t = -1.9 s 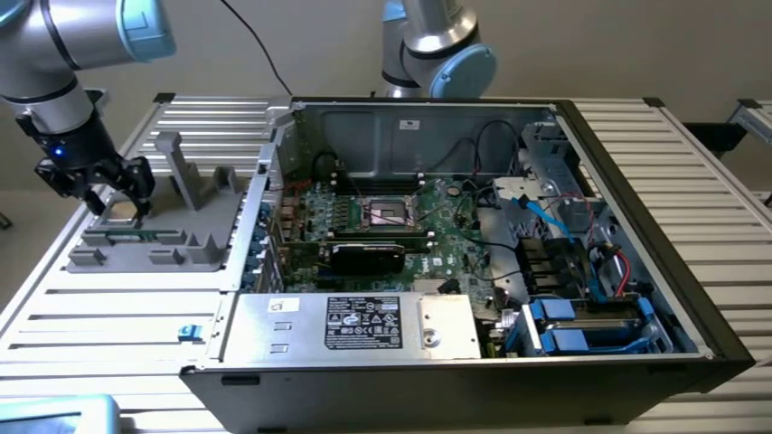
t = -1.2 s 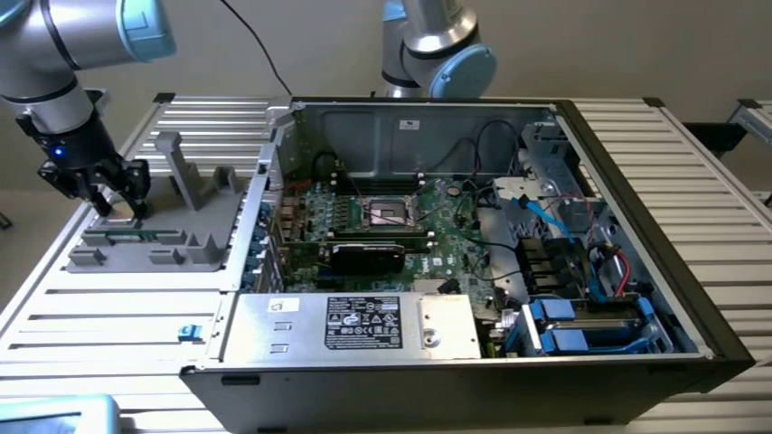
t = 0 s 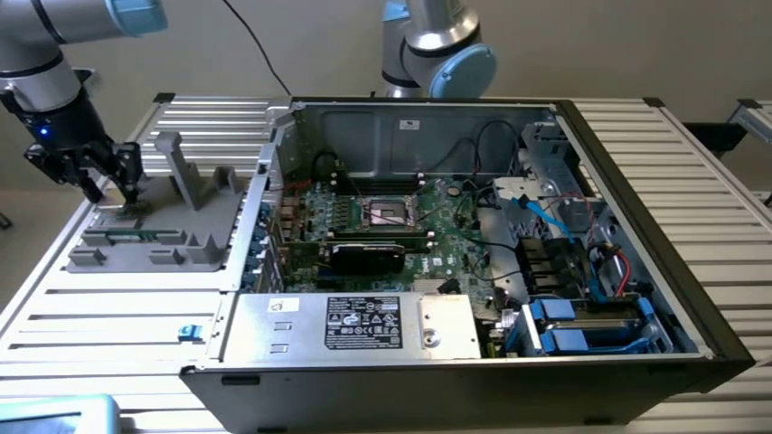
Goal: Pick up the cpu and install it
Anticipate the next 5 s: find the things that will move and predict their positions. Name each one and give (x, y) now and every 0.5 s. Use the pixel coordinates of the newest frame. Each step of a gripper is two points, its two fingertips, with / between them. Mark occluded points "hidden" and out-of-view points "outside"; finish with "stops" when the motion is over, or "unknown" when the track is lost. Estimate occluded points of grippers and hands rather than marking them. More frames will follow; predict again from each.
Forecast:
square silver CPU: (112, 199) (105, 188) (98, 176) (90, 164) (88, 151) (86, 137) (84, 124) (82, 110) (88, 102) (101, 98) (113, 94)
gripper: (130, 199)/(99, 200) (124, 189)/(92, 189) (117, 177)/(84, 177) (111, 165)/(77, 165) (106, 152)/(71, 152) (103, 139)/(67, 139) (103, 125)/(66, 124) (104, 109)/(65, 109) (111, 101)/(72, 100) (122, 97)/(83, 96) (137, 94)/(98, 94)

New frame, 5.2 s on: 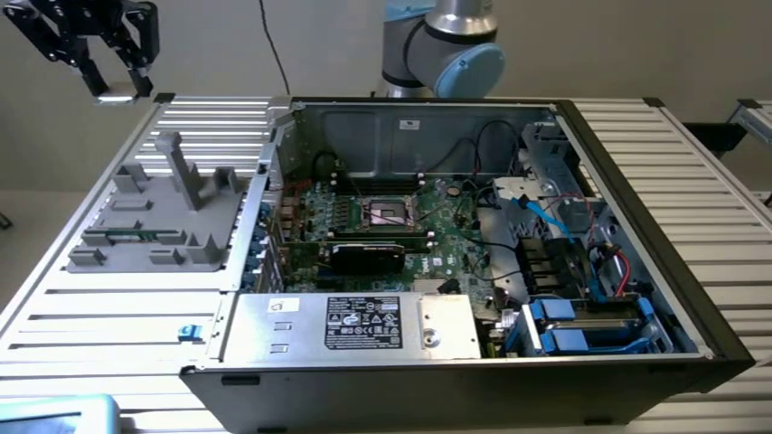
square silver CPU: (118, 93) (136, 92) (154, 92) (172, 92) (189, 92) (207, 92) (224, 92) (244, 92) (264, 92) (283, 92) (300, 92)
gripper: (144, 94)/(105, 93) (162, 93)/(123, 92) (179, 93)/(141, 92) (197, 92)/(158, 91) (213, 92)/(175, 92) (230, 93)/(192, 92) (249, 93)/(210, 92) (267, 93)/(229, 92) (286, 93)/(249, 92) (305, 93)/(267, 93) (321, 93)/(283, 93)

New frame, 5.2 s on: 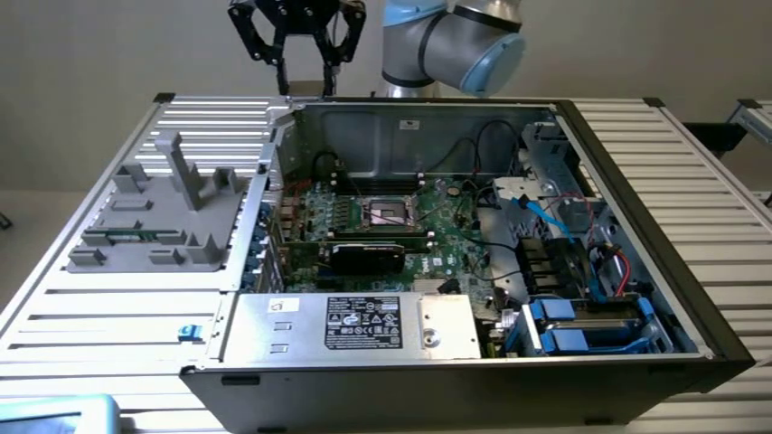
square silver CPU: (306, 92) (322, 92) (338, 92) (353, 92) (361, 92) (368, 93) (375, 94) (382, 95) (385, 98) stops
gripper: (327, 93)/(289, 93) (342, 94)/(305, 93) (357, 94)/(321, 93) (372, 94)/(336, 93) (385, 94)/(348, 94) (389, 93)/(353, 93) (395, 94)/(360, 93) (398, 97)/(364, 96) (401, 99)/(367, 99) stops

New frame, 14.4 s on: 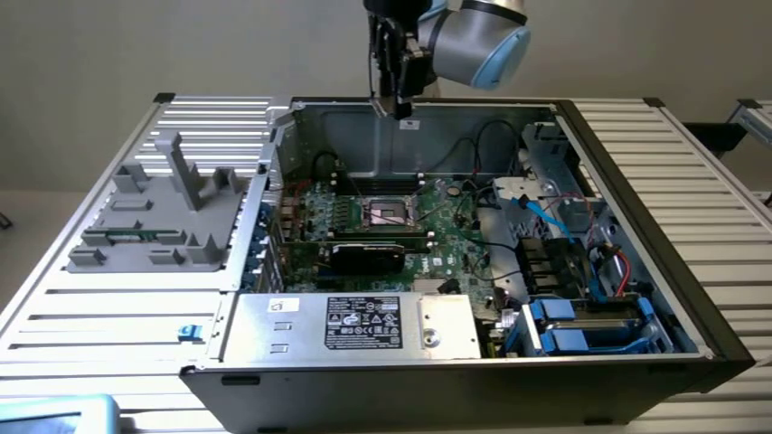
square silver CPU: (393, 105) (393, 106) (394, 107) (394, 109) (395, 111) (396, 115) (396, 122) (396, 128) (396, 135) (395, 141) (395, 147)
gripper: (401, 117)/(389, 98) (401, 117)/(390, 98) (400, 118)/(391, 99) (399, 119)/(393, 100) (398, 122)/(394, 102) (397, 127)/(395, 107) (397, 134)/(394, 114) (396, 142)/(394, 122) (396, 146)/(394, 126) (396, 150)/(394, 130) (396, 156)/(394, 136)

